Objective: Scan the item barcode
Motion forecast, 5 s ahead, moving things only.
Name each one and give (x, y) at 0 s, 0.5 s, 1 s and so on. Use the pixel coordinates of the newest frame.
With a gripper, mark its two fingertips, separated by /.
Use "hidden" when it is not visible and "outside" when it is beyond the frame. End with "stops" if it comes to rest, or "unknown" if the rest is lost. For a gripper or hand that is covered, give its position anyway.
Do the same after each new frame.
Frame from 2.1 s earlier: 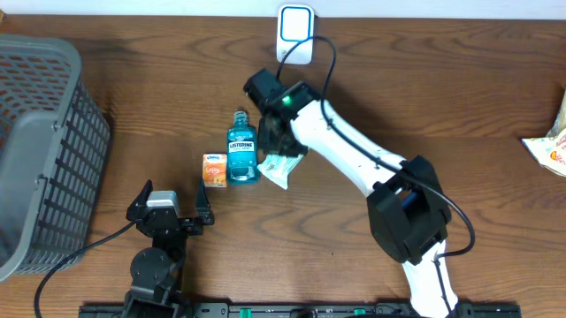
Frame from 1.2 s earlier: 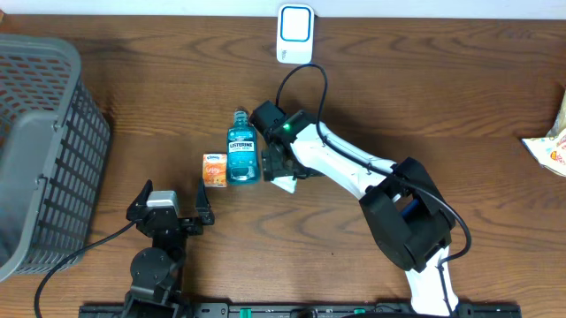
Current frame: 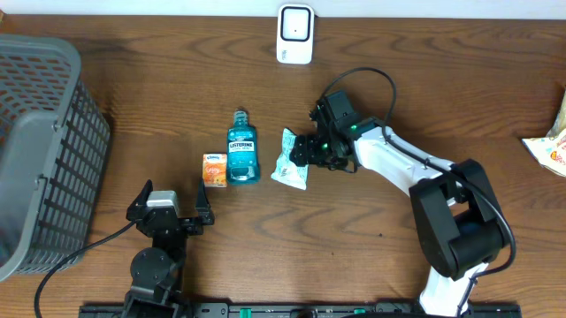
light teal wipes packet: (292, 160) (292, 160) (316, 160) (344, 160) (332, 111) (302, 40) (298, 22) hidden hidden hidden (520, 125)
right gripper: (293, 159)/(295, 140) (291, 154)/(295, 144) (316, 154)/(321, 146) (346, 154)/(351, 146) (328, 109)/(335, 102) (288, 43)/(299, 38) (283, 23)/(294, 19) (325, 17)/(336, 12) (390, 19)/(401, 12) (418, 40)/(426, 26) (427, 70)/(430, 48)

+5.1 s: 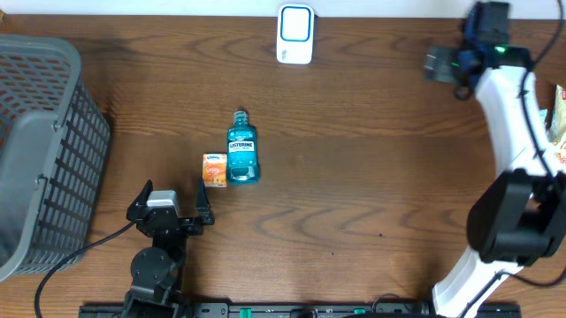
blue Listerine mouthwash bottle: (241, 150) (241, 150) (252, 149) (270, 149) (285, 149) (291, 149) (291, 149) (291, 149) (291, 149) (292, 154) (294, 164)
right gripper: (428, 74)/(431, 50) (267, 128)/(291, 116) (236, 168)/(269, 163) (261, 171)/(287, 163) (279, 161)/(299, 150) (280, 154)/(304, 139) (289, 146)/(296, 124) (296, 151)/(294, 125) (292, 164)/(301, 138) (294, 177)/(308, 149) (303, 190)/(316, 157)

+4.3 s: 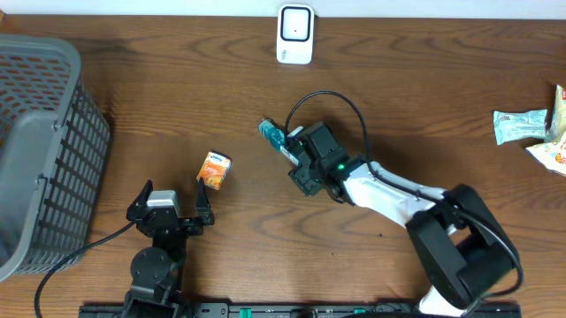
blue Listerine mouthwash bottle: (291, 149) (293, 160) (295, 171) (296, 159) (293, 55) (294, 20) (306, 13) (366, 31) (455, 83) (499, 102) (499, 102)
right gripper: (290, 171)/(305, 146) (300, 185)/(313, 154) (309, 198)/(320, 162) (313, 187)/(325, 151) (298, 80)/(317, 60) (290, 38)/(313, 24) (300, 30)/(323, 16) (352, 40)/(375, 28) (438, 92)/(456, 76) (460, 92)/(463, 67) (301, 107)/(306, 85)

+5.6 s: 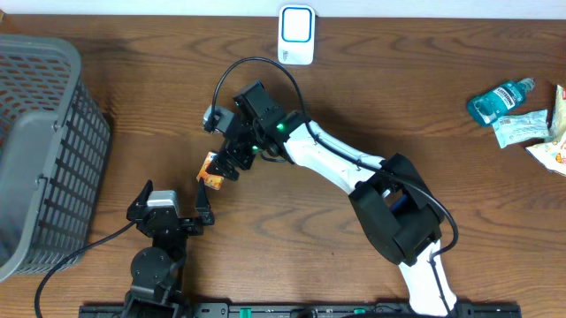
orange Kleenex tissue pack: (214, 170) (241, 168) (267, 166) (316, 187) (325, 204) (309, 159) (300, 76) (297, 22) (291, 13) (305, 16) hidden
right gripper: (210, 170)/(233, 176) (238, 164)/(254, 167) (266, 158)/(275, 158) (321, 178)/(329, 177) (332, 197)/(339, 194) (315, 159)/(319, 151) (306, 85)/(310, 74) (305, 30)/(309, 20) (299, 20)/(303, 11) (311, 22)/(315, 12) (425, 26)/(432, 19)

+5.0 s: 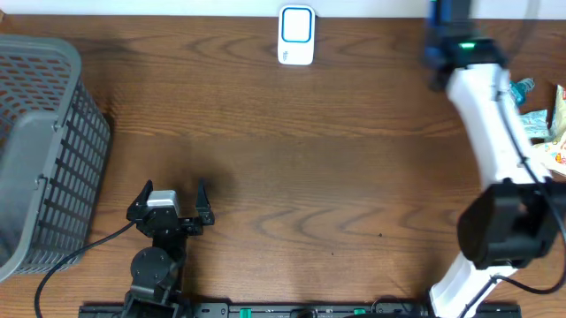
orange Kleenex tissue pack: hidden (498, 135) (498, 156) stops
right gripper: (432, 26)/(440, 19) (498, 125)/(495, 113) (487, 120)/(484, 92) (458, 131)/(468, 94) (446, 175)/(466, 139) (437, 162)/(504, 144) (417, 180)/(478, 175) (406, 183)/(461, 176) stops

